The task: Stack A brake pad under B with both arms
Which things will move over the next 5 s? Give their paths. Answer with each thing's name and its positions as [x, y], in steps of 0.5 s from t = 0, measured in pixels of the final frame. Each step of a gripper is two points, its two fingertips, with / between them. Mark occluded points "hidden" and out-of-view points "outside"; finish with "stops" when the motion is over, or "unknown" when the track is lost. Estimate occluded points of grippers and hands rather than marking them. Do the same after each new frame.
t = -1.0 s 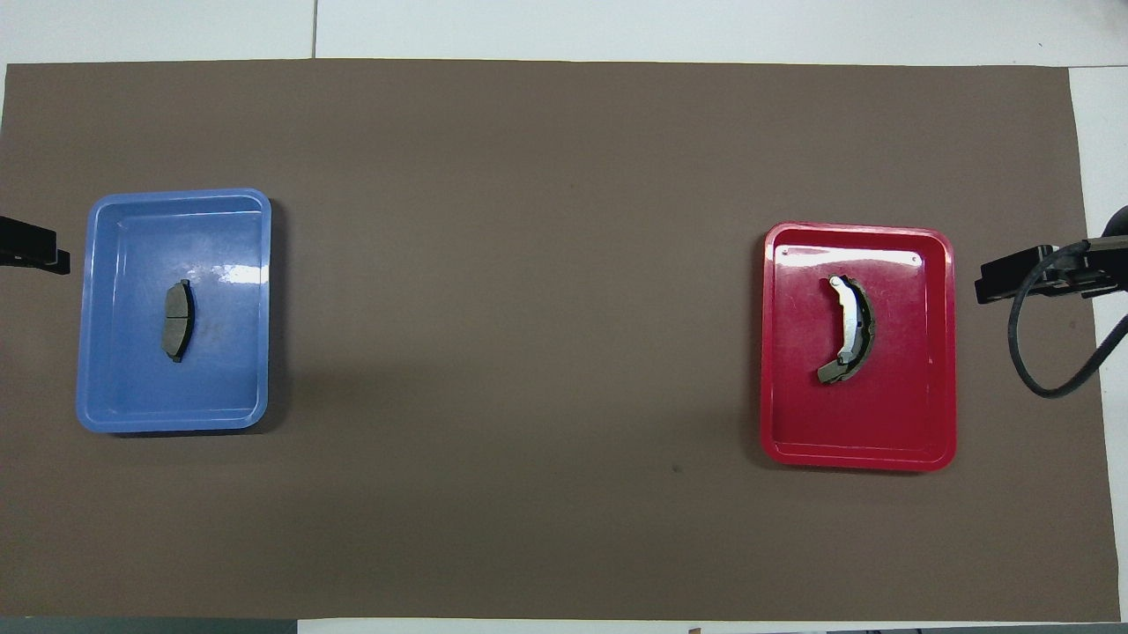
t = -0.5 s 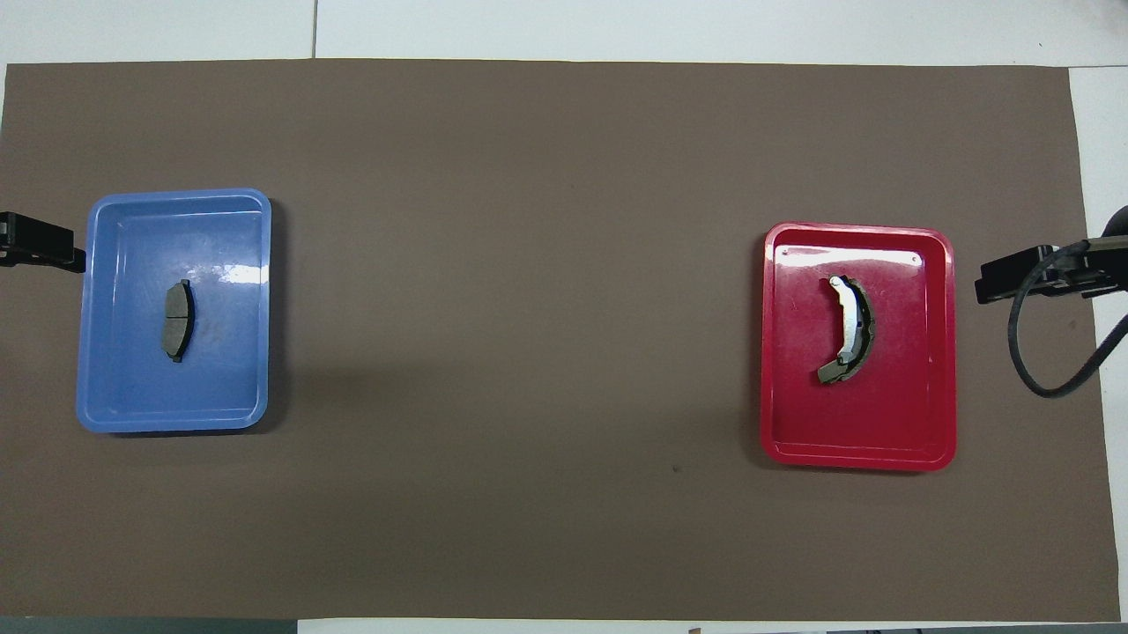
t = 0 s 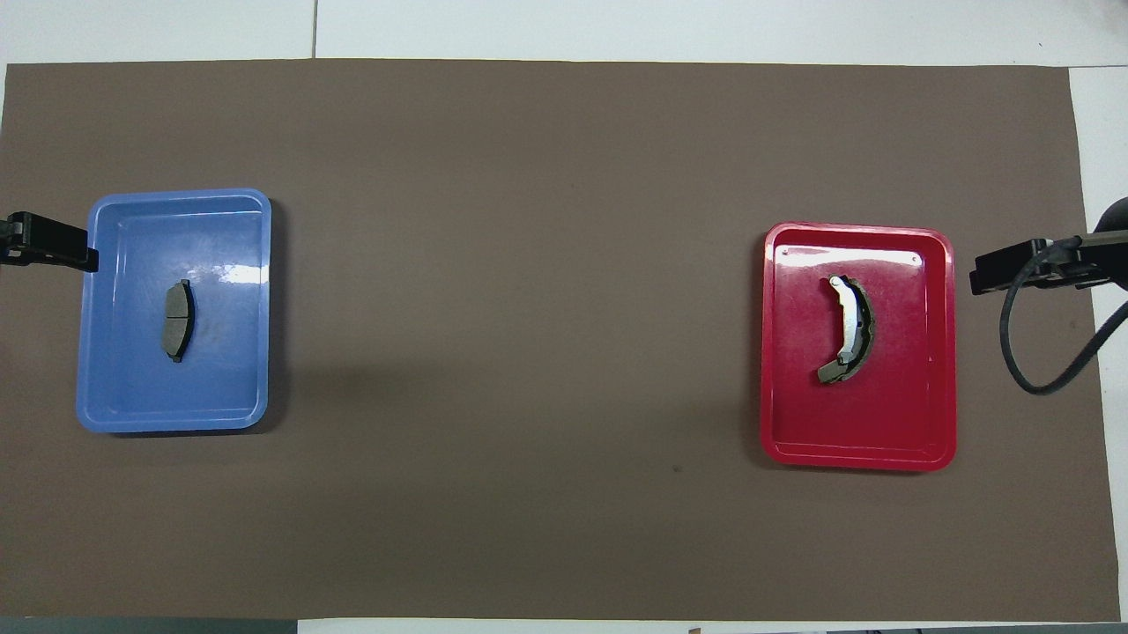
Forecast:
small dark brake pad: [178, 321] [178, 321] [178, 321] [178, 321] [178, 321] [177, 320] [176, 313] [230, 297] [379, 295] [483, 300] [504, 308]
curved brake shoe with silver rib: [848, 329] [848, 329] [848, 329] [848, 329] [848, 329] [850, 324] [849, 298] [801, 285] [787, 281] stops
robot's left gripper: [80, 258]/outside [79, 257]/outside [123, 267]/[41, 272] [163, 287]/[95, 289] [191, 298]/[130, 299] [187, 313]/[135, 315] [174, 308]/[149, 308] [229, 283]/[203, 285] [394, 283]/[370, 288] [490, 287]/[467, 292] [518, 293]/[479, 300]
robot's right gripper: [1077, 276]/[980, 281] [983, 293]/[903, 298] [910, 312]/[845, 316] [890, 324]/[836, 327] [876, 325]/[836, 327] [870, 324]/[842, 325] [874, 290]/[843, 293] [824, 274]/[791, 278] [810, 274]/[777, 278] [823, 272]/[790, 275] [825, 271]/[792, 274]

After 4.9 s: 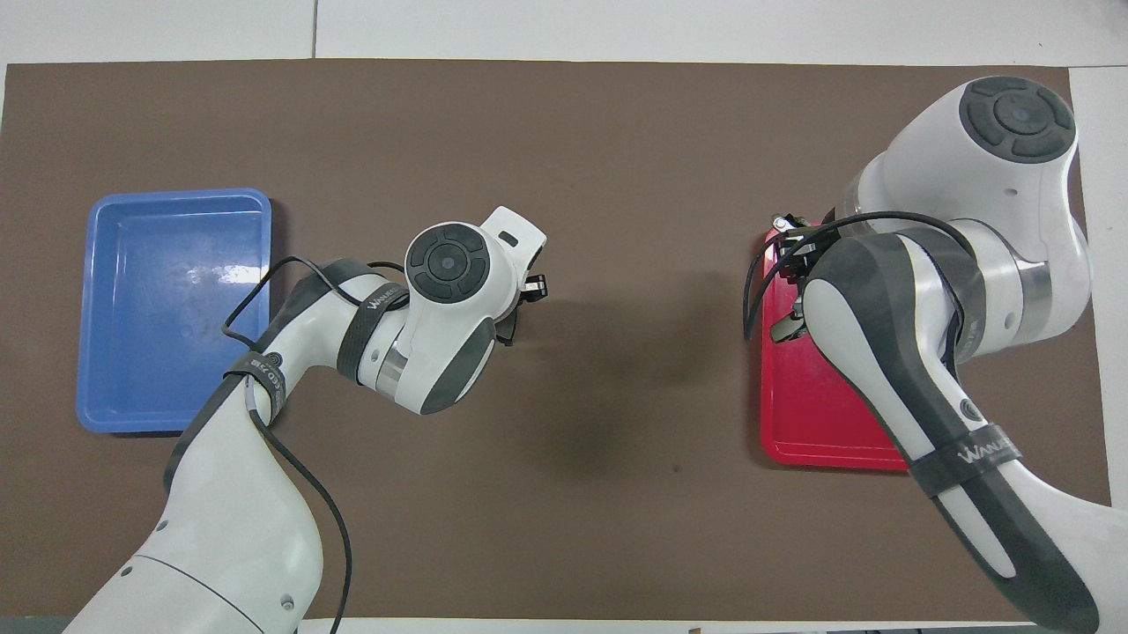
curved brake shoe with silver rib: [797, 278] [783, 271] [624, 275] hidden hidden [504, 306] stops
robot's left gripper: [513, 293]/[485, 299] [508, 274]/[449, 288] [403, 231]/[339, 250] [278, 237]/[205, 252] [126, 244]/[40, 261] [53, 247]/outside [49, 267]/outside stops
robot's right gripper: [825, 271]/[792, 274] [811, 264]/[778, 267] [640, 263]/[607, 267] [524, 278]/[495, 284] [524, 290]/[496, 297] [528, 295]/[501, 302] [528, 294]/[499, 302] [574, 259]/[510, 274] [887, 215]/[799, 212] outside/[1036, 279] outside/[1056, 297]

